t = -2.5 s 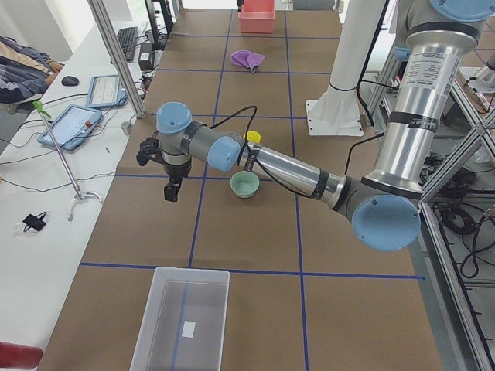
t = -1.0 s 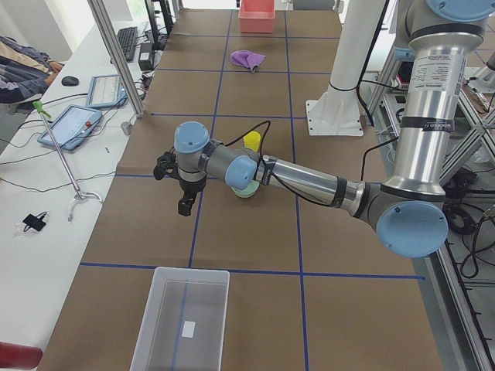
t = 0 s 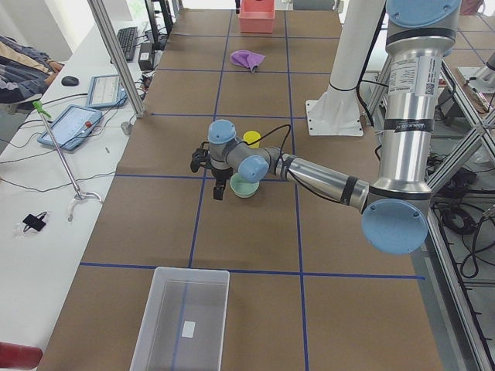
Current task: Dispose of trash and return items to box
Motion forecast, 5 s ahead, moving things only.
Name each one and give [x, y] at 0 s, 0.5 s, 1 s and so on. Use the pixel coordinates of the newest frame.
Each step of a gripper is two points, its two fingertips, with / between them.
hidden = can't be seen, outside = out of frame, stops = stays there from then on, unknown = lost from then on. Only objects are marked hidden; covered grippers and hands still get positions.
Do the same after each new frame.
pale green bowl: [244, 185] [244, 185] [244, 184] [244, 183] [239, 190] hidden hidden hidden hidden hidden [193, 348]
robot's left gripper: [219, 200]/[225, 181] [230, 198]/[235, 180] [236, 200]/[240, 185] [239, 195]/[241, 190] [236, 199]/[236, 198] [205, 247]/[205, 246] [175, 294]/[175, 293] [179, 325]/[179, 324] [191, 352]/[191, 350] [184, 359]/[183, 342] [178, 306]/[177, 274]

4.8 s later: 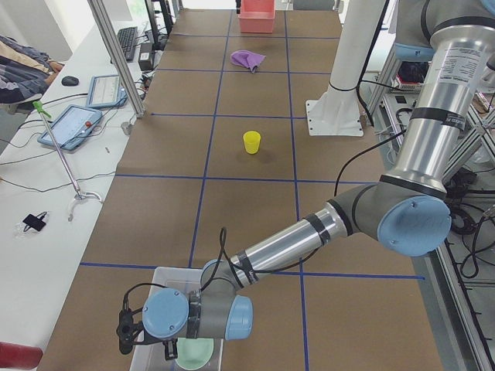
robot's left gripper: [172, 345]/[170, 313] [192, 251]/[191, 224] [206, 184]/[209, 164] [220, 148]/[227, 136] [222, 147]/[231, 135] [226, 148]/[235, 137] [228, 145]/[237, 134] [234, 147]/[243, 136] [240, 148]/[249, 138] [243, 149]/[249, 143] [247, 145]/[247, 145]

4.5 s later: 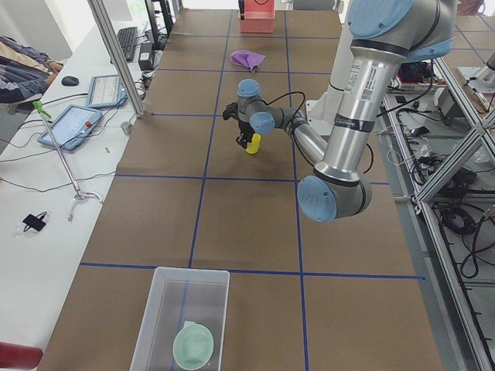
yellow cup: [252, 142] [247, 145] [243, 147] [228, 170] [205, 210] [193, 247] [188, 282] [184, 310] stops
robot's left gripper: [243, 149]/[249, 143] [247, 145]/[247, 145] [243, 145]/[243, 145] [218, 166]/[218, 165] [192, 213]/[192, 213] [172, 267]/[172, 267] [169, 300]/[169, 300] [177, 321]/[177, 320] [179, 318]/[179, 317] [177, 318]/[180, 308] [168, 311]/[177, 281]

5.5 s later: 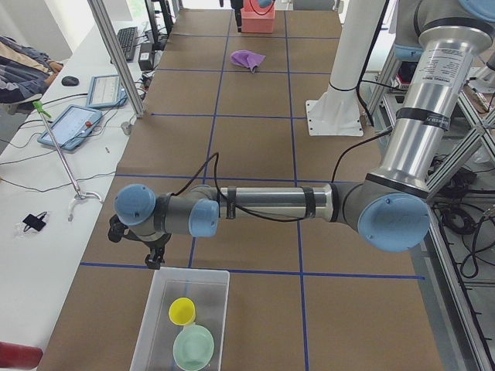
purple cloth: [247, 60] [247, 60] [247, 60] [247, 60] [247, 46] [247, 27] [247, 8] [252, 4] [257, 6] [256, 8] [255, 11]
robot's left gripper: [162, 261]/[170, 232] [179, 238]/[185, 211] [181, 236]/[188, 209] [181, 236]/[188, 209] [181, 233]/[188, 207] [181, 231]/[188, 205] [182, 229]/[190, 203] stops
robot's right gripper: [239, 31]/[238, 25] [237, 49]/[237, 42] [240, 56]/[239, 50] [241, 58]/[241, 54] [240, 49]/[240, 49] [237, 20]/[237, 19] outside outside outside outside outside

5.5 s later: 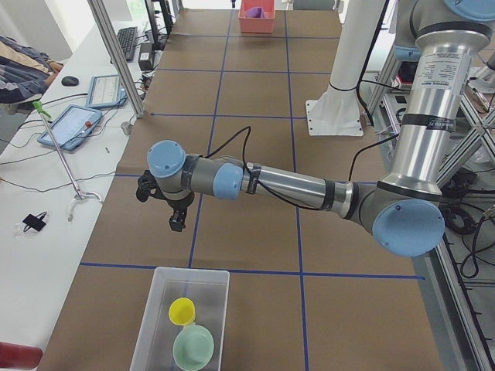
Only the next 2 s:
robot's left gripper: [182, 227]/[190, 201] [185, 234]/[193, 207] [187, 231]/[194, 204] [189, 226]/[196, 200] [193, 225]/[201, 198]

